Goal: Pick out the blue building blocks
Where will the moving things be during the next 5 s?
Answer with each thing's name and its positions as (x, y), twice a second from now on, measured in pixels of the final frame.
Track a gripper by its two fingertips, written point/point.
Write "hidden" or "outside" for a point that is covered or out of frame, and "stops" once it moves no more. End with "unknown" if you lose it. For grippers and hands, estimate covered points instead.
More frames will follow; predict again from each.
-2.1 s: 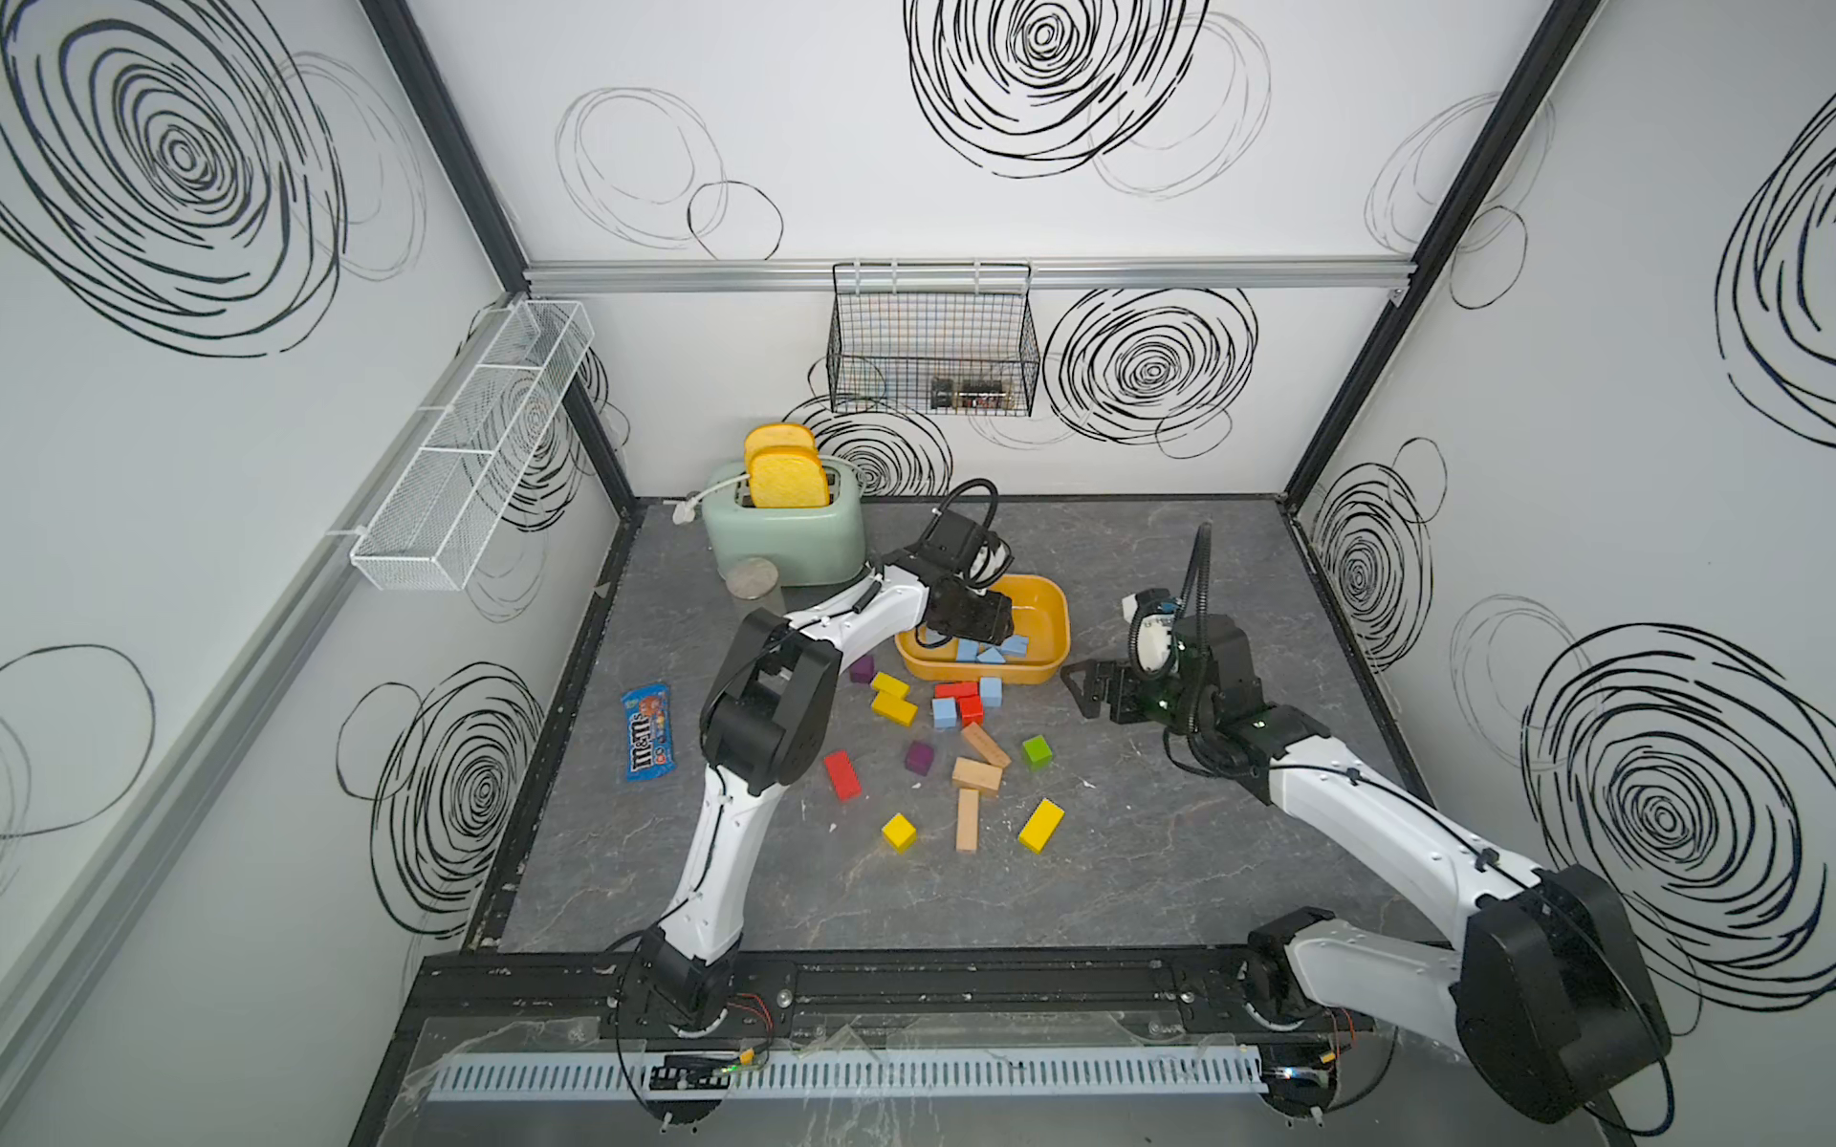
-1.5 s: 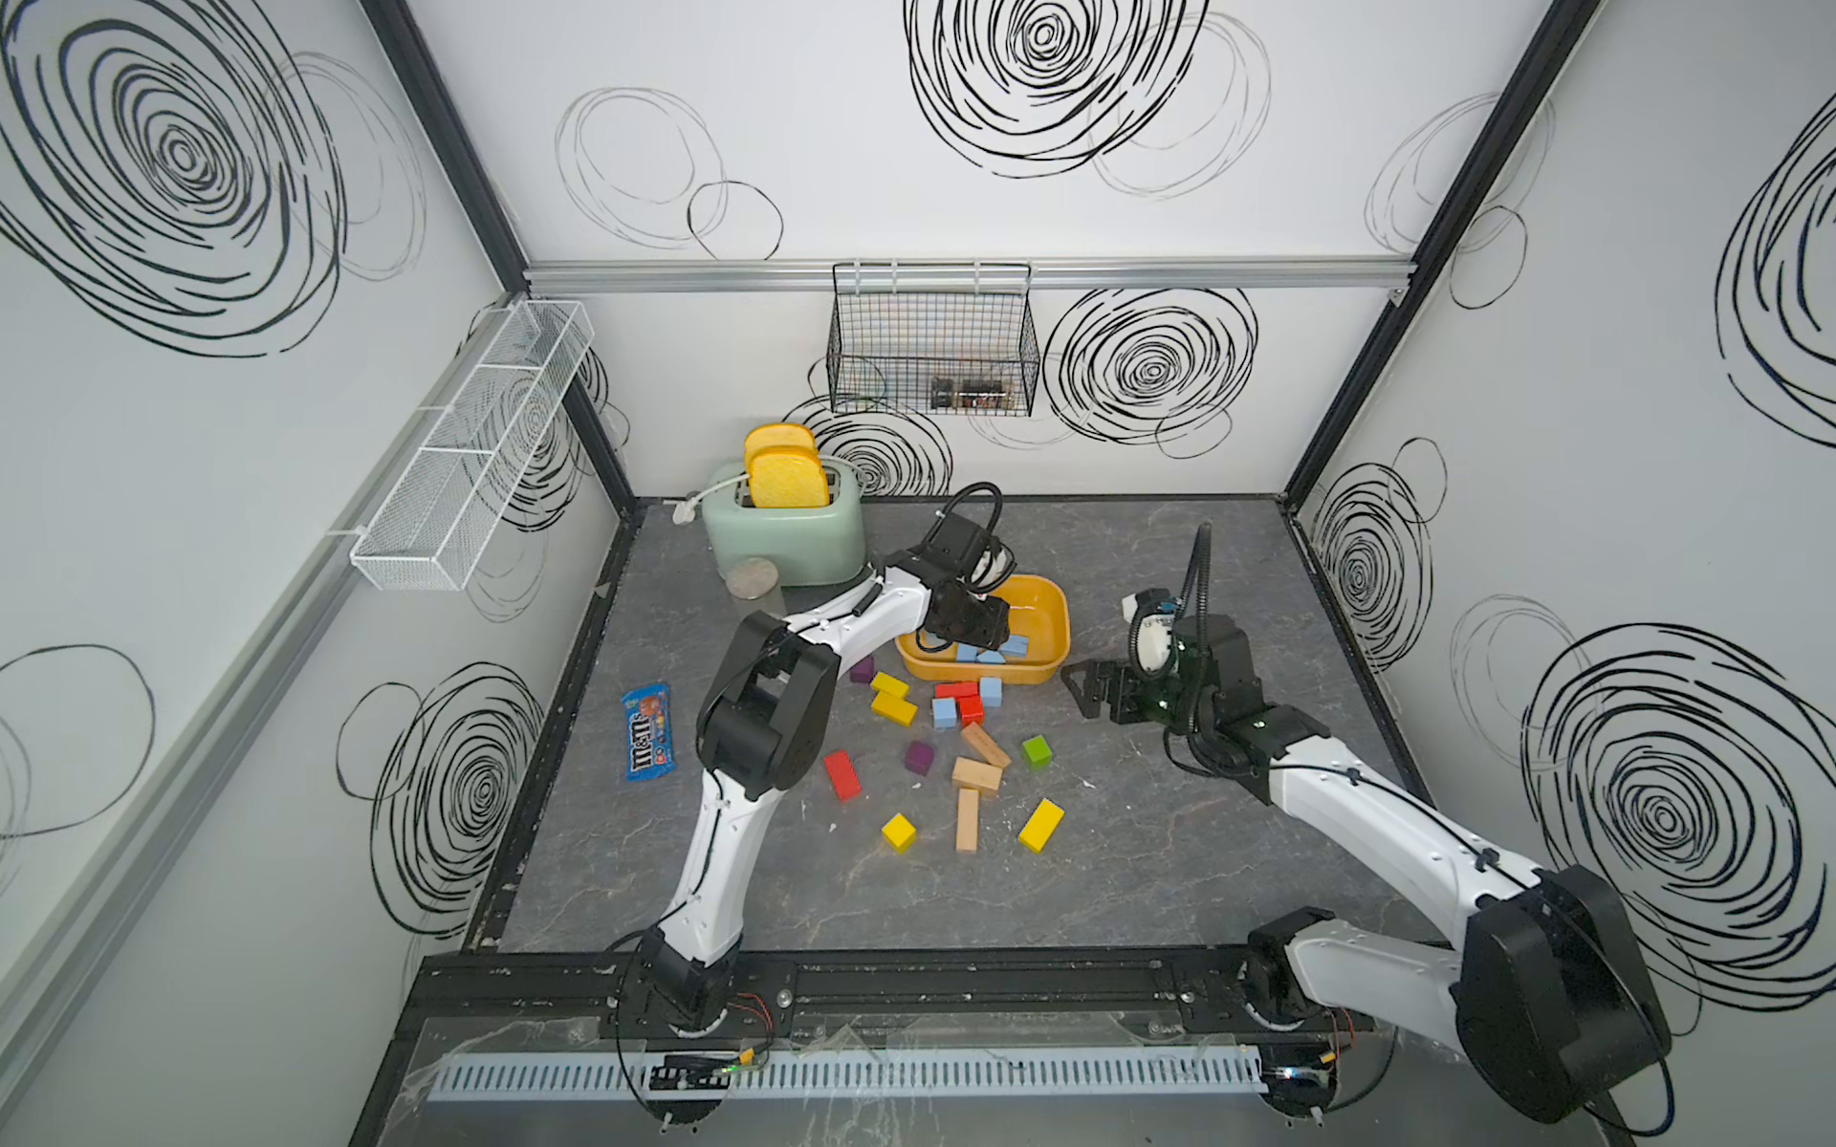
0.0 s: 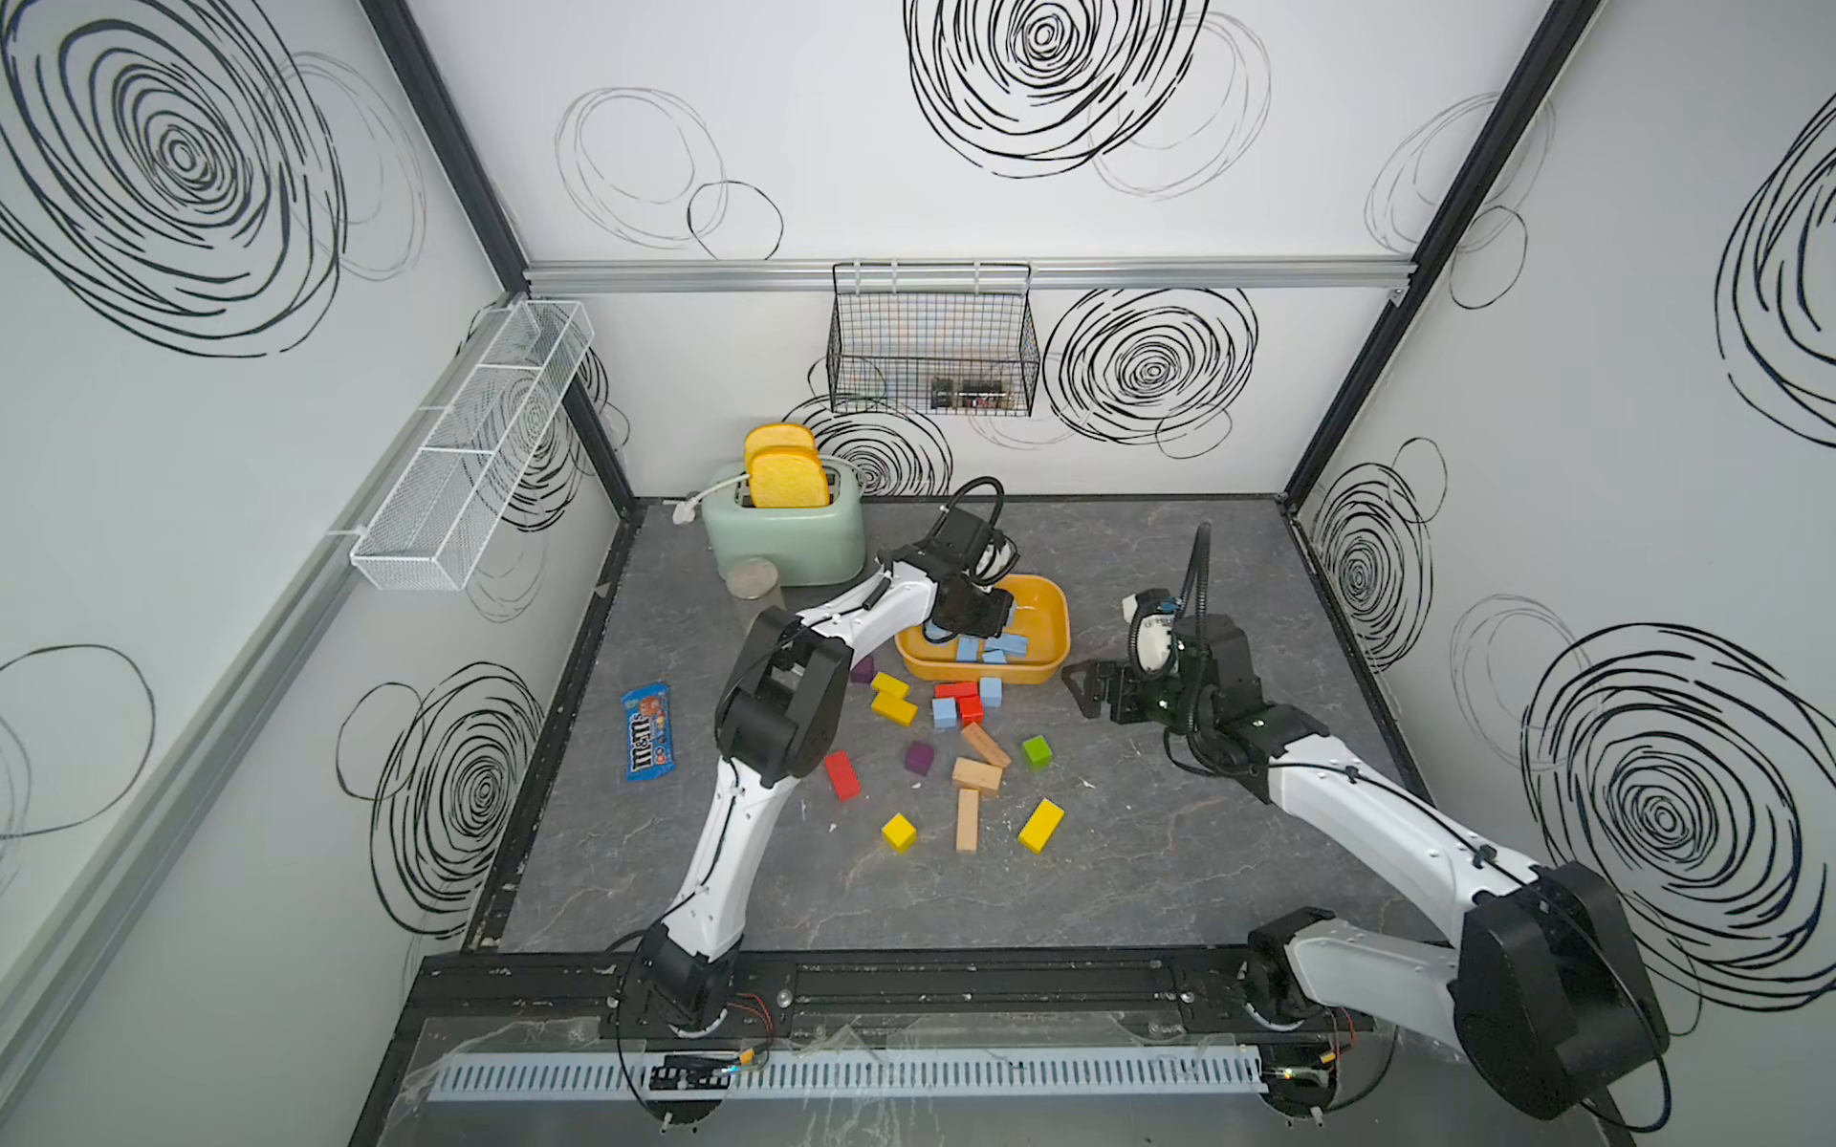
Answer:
left gripper: (1013, 596)/(995, 631) (1001, 588)/(987, 628) (981, 614)/(970, 660) (970, 674)/(955, 723) (967, 691)/(953, 740) (964, 705)/(947, 754) (970, 705)/(953, 746) (964, 694)/(950, 731) stops
right gripper: (1061, 671)/(1087, 717) (1059, 674)/(1087, 720) (1064, 680)/(1099, 728) (1053, 723)/(1093, 768) (1047, 737)/(1090, 786) stops

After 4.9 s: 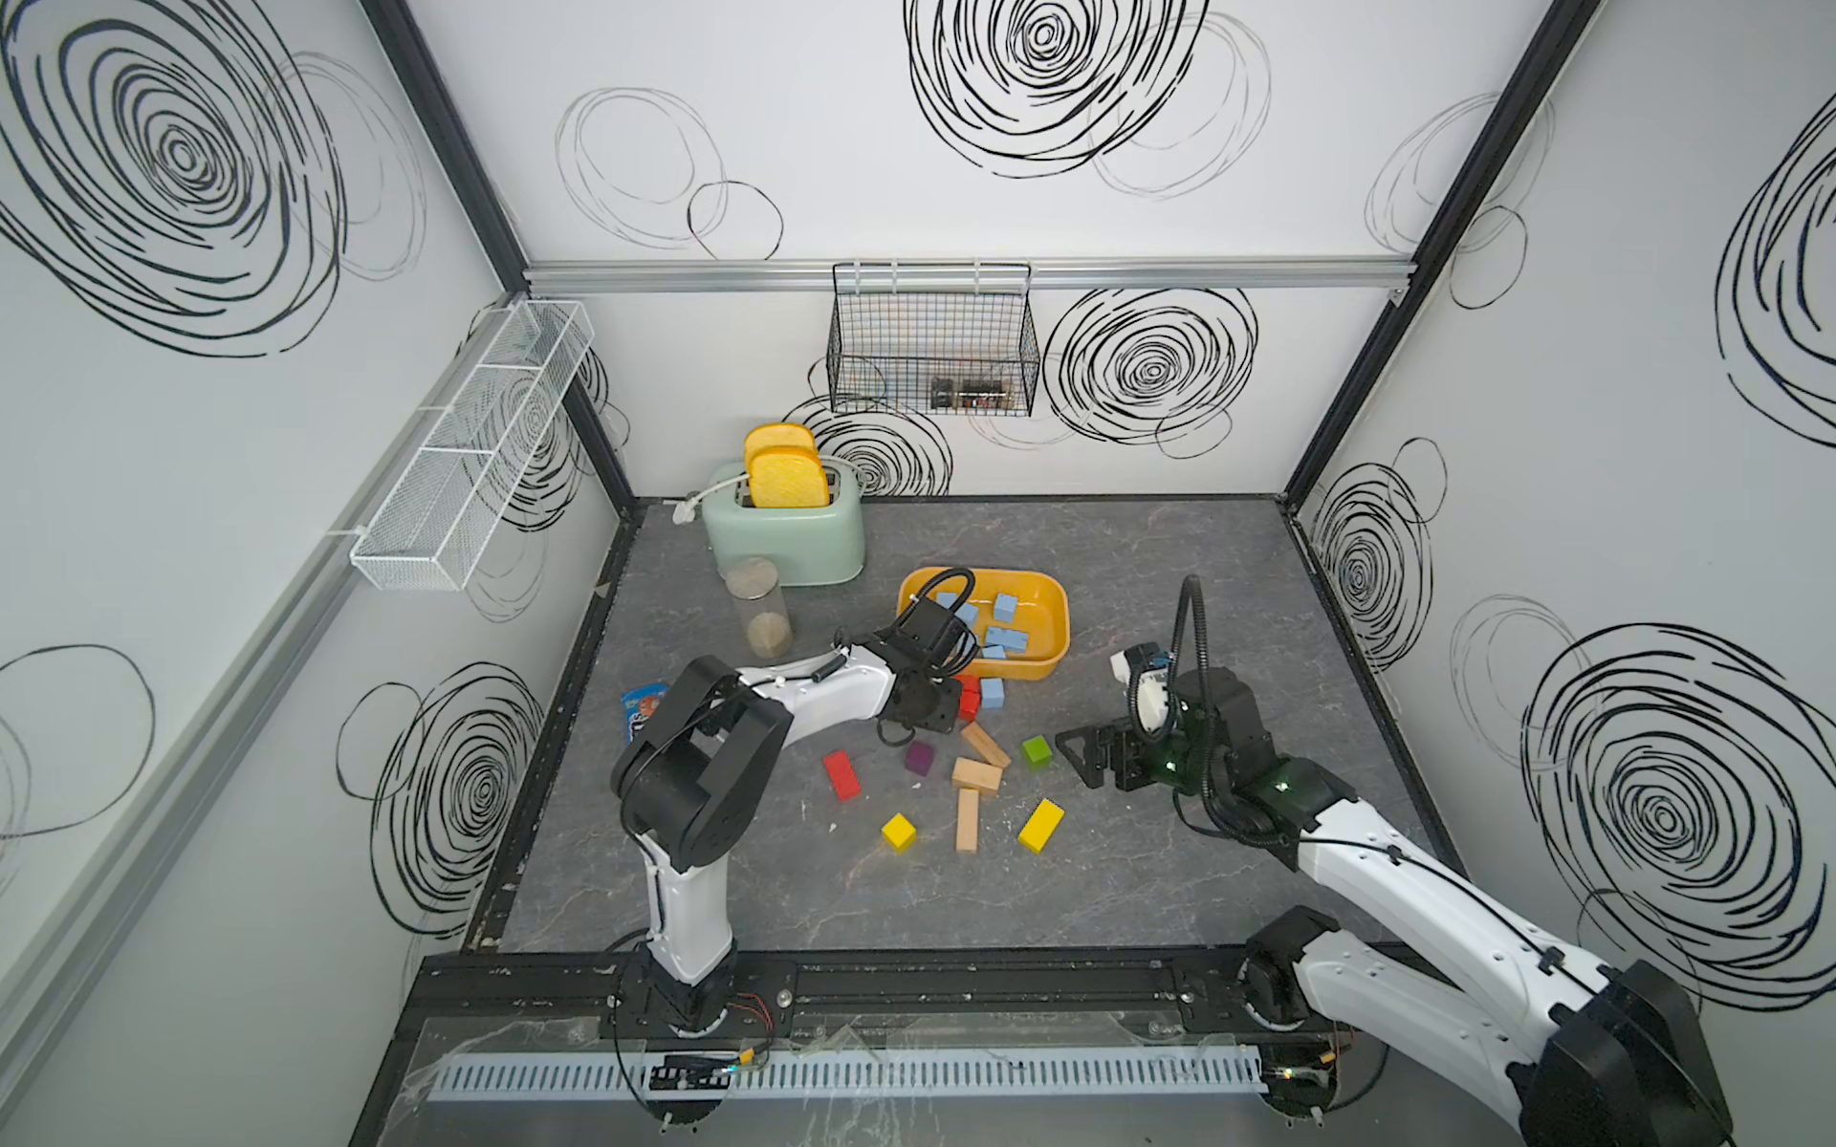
left gripper: (958, 694)/(947, 725) (958, 694)/(947, 725) (950, 700)/(938, 728) (950, 674)/(938, 705) (976, 627)/(965, 658) (994, 596)/(982, 626) (997, 587)/(986, 615) (995, 585)/(984, 611) (995, 585)/(984, 611) (998, 582)/(987, 614) (1005, 567)/(994, 609)
right gripper: (1056, 737)/(1093, 786) (1056, 737)/(1093, 786) (1059, 737)/(1096, 786) (1059, 723)/(1096, 774) (1071, 704)/(1106, 756) (1077, 686)/(1110, 735) (1076, 676)/(1107, 724) (1070, 674)/(1099, 720) (1070, 674)/(1099, 720) (1070, 674)/(1099, 720) (1071, 656)/(1102, 703)

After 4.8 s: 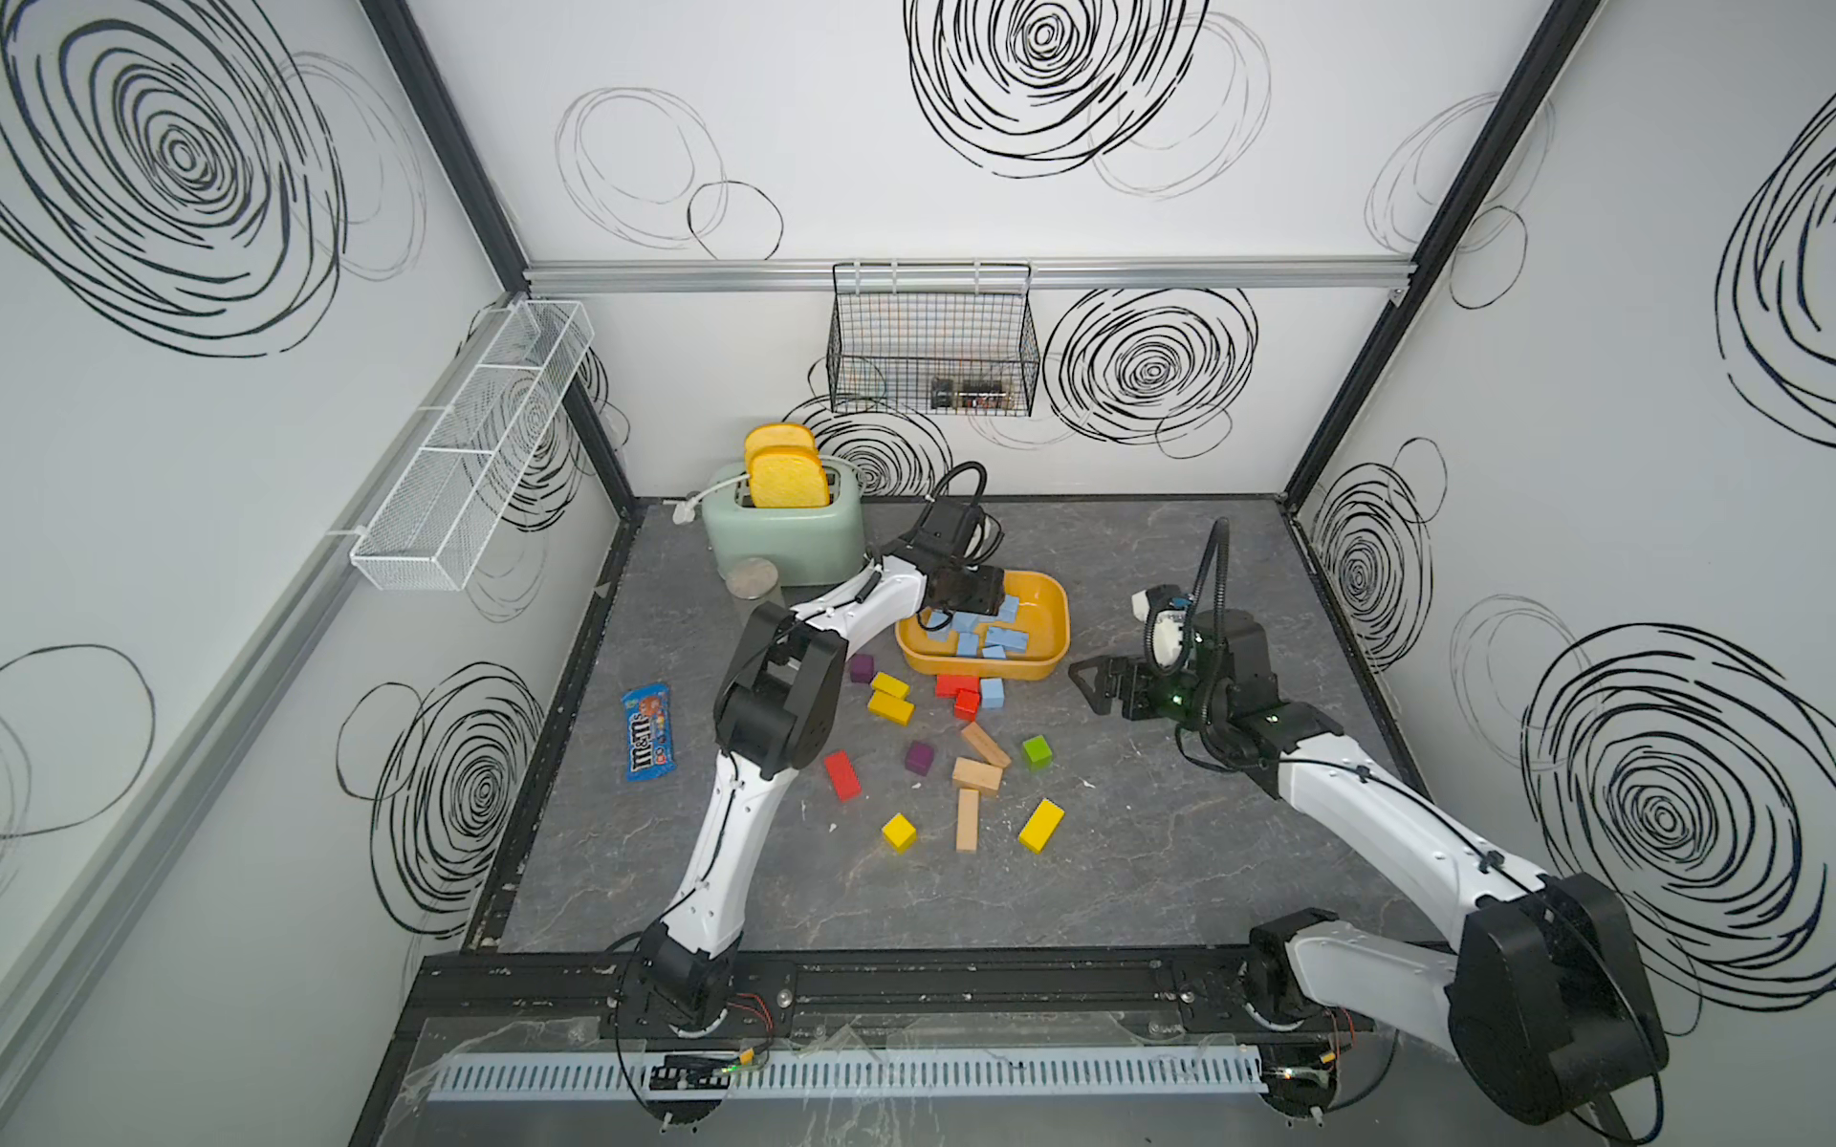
left gripper: (1004, 573)/(993, 614) (1007, 556)/(995, 602) (966, 605)/(950, 657) (932, 660)/(912, 717) (923, 692)/(900, 747) (913, 711)/(889, 766) (903, 709)/(880, 763) (896, 705)/(874, 759) stops
right gripper: (1070, 665)/(1099, 711) (1073, 642)/(1107, 691) (1052, 665)/(1091, 714) (1038, 685)/(1079, 734) (1026, 701)/(1061, 743) (1007, 710)/(1036, 745) (986, 704)/(1010, 734) (982, 695)/(1000, 724) stops

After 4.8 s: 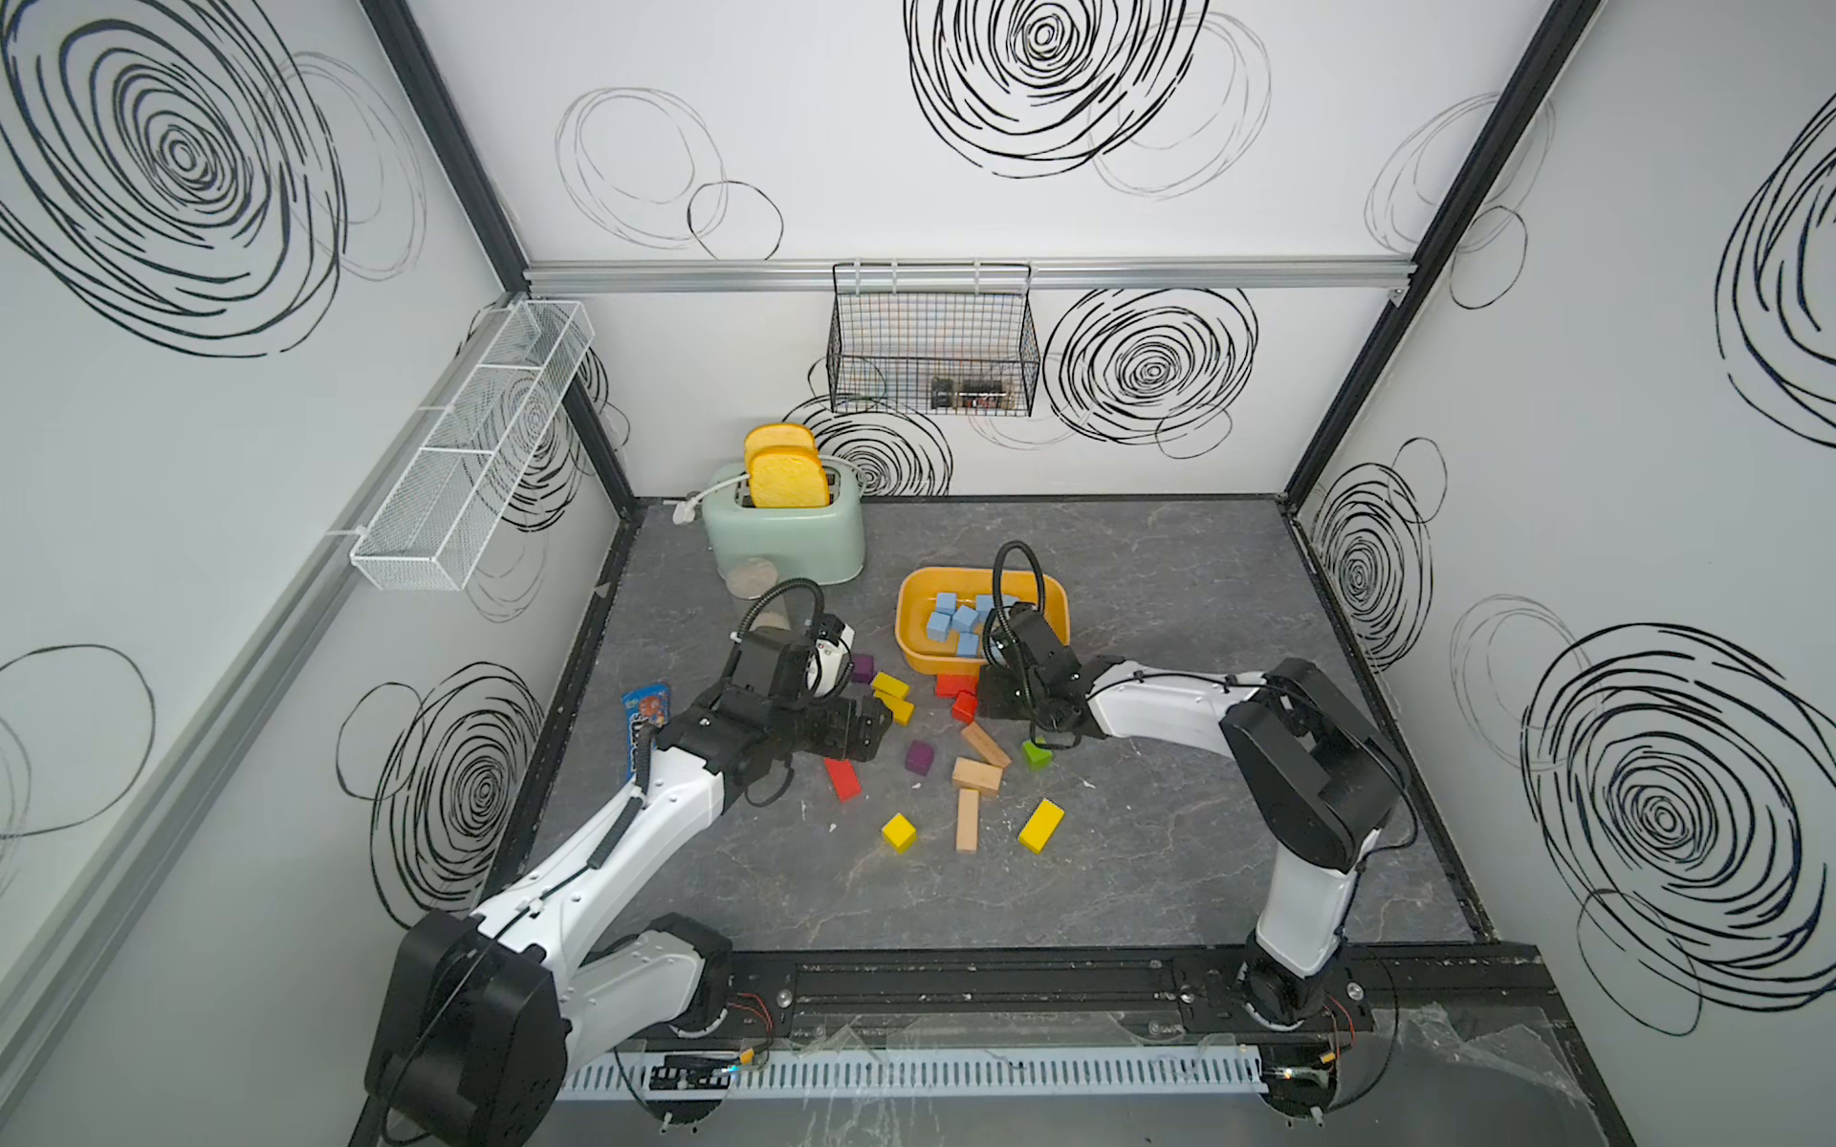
left gripper: (886, 703)/(866, 757) (885, 703)/(865, 757) (884, 703)/(864, 757) (884, 703)/(863, 757) (884, 703)/(863, 757) (888, 678)/(869, 732) (895, 637)/(878, 691) (915, 617)/(898, 668) stops
right gripper: (981, 685)/(993, 714) (980, 685)/(991, 713) (979, 685)/(990, 712) (982, 689)/(993, 715) (993, 689)/(1004, 717) (1007, 658)/(1020, 687) (1021, 608)/(1036, 637) (1038, 596)/(1050, 622) (1030, 591)/(1038, 614) (1025, 604)/(1035, 627) (1016, 607)/(1027, 633)

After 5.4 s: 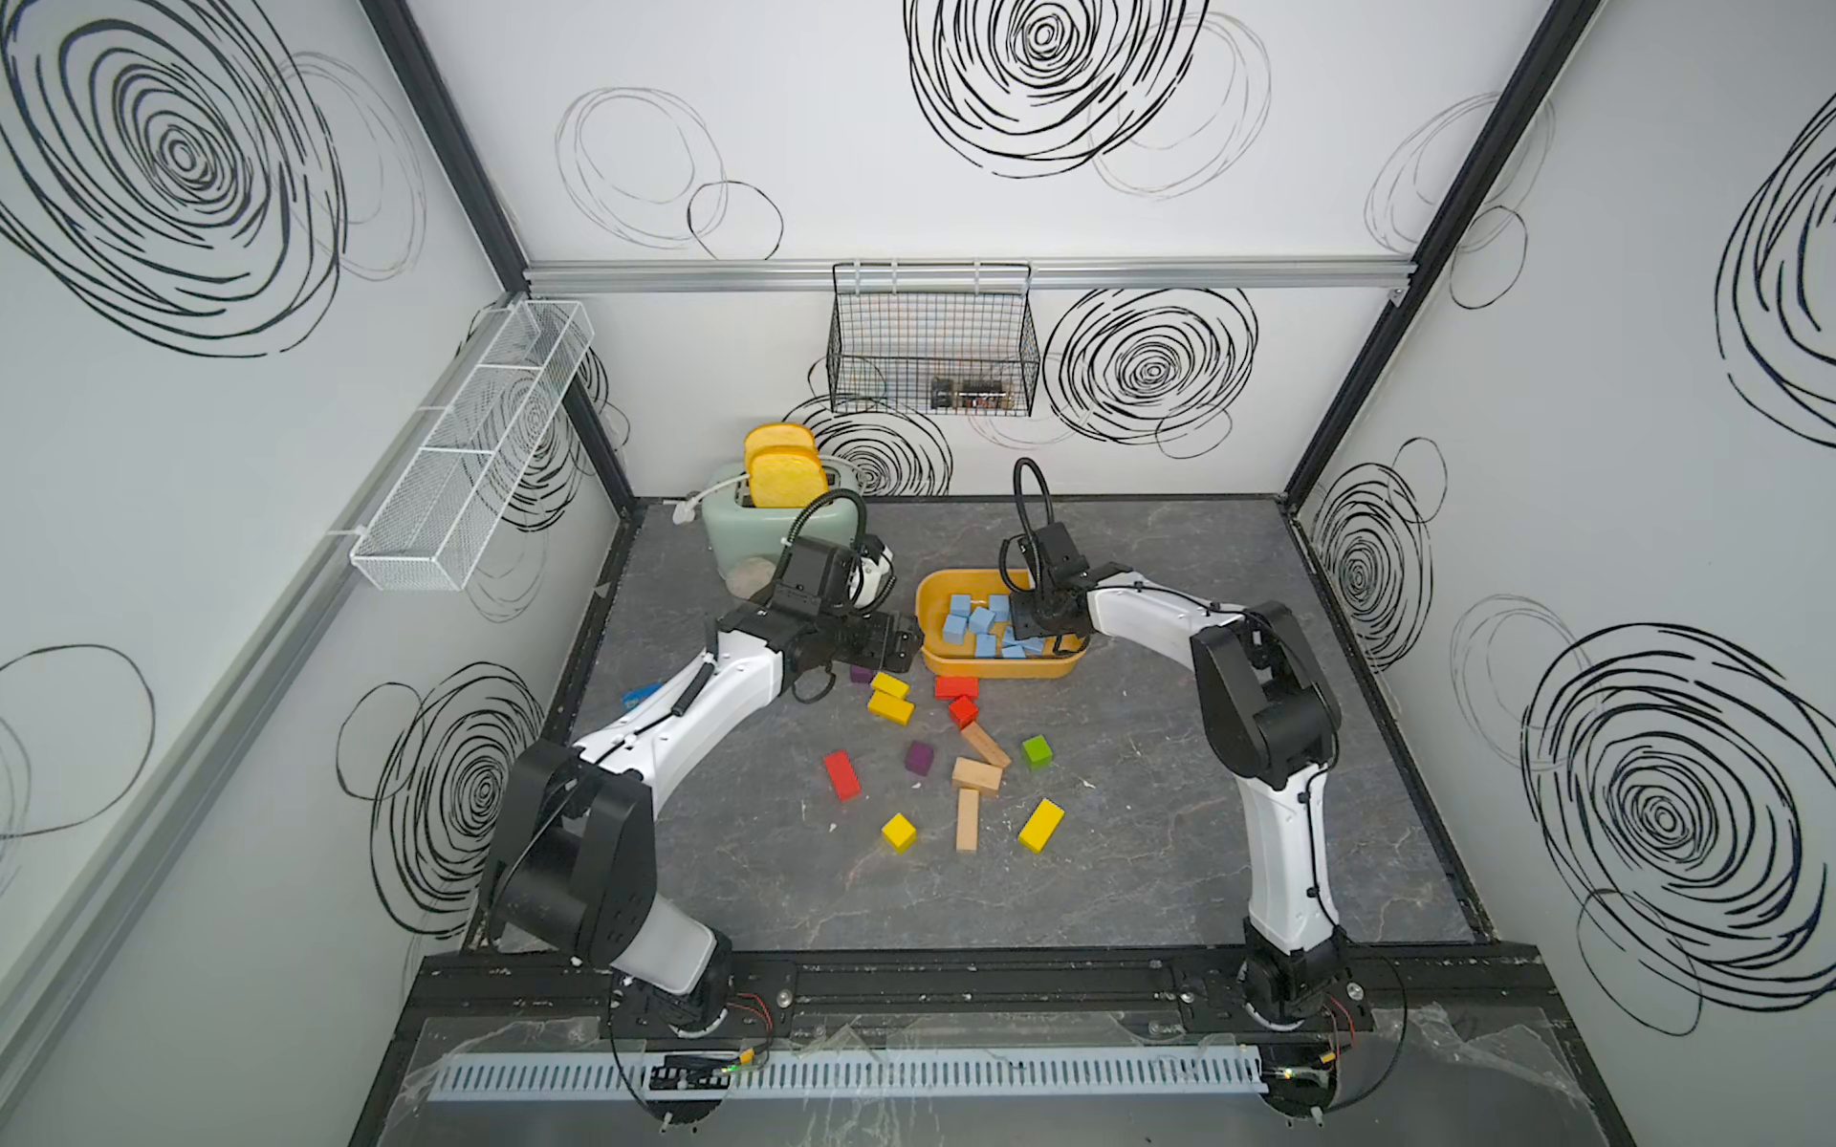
left gripper: (921, 619)/(907, 671) (923, 596)/(907, 650) (889, 632)/(879, 687) (842, 673)/(841, 727) (803, 663)/(808, 715) (767, 650)/(782, 708) (738, 644)/(757, 702) (747, 639)/(757, 700) (772, 638)/(776, 704) (778, 647)/(785, 713) (783, 649)/(792, 715)
right gripper: (1013, 605)/(1024, 637) (1015, 566)/(1024, 604) (1063, 582)/(1070, 632) (1133, 622)/(1134, 677) (1203, 657)/(1190, 696) (1211, 658)/(1196, 699) (1208, 648)/(1192, 692) (1193, 645)/(1179, 697) stops

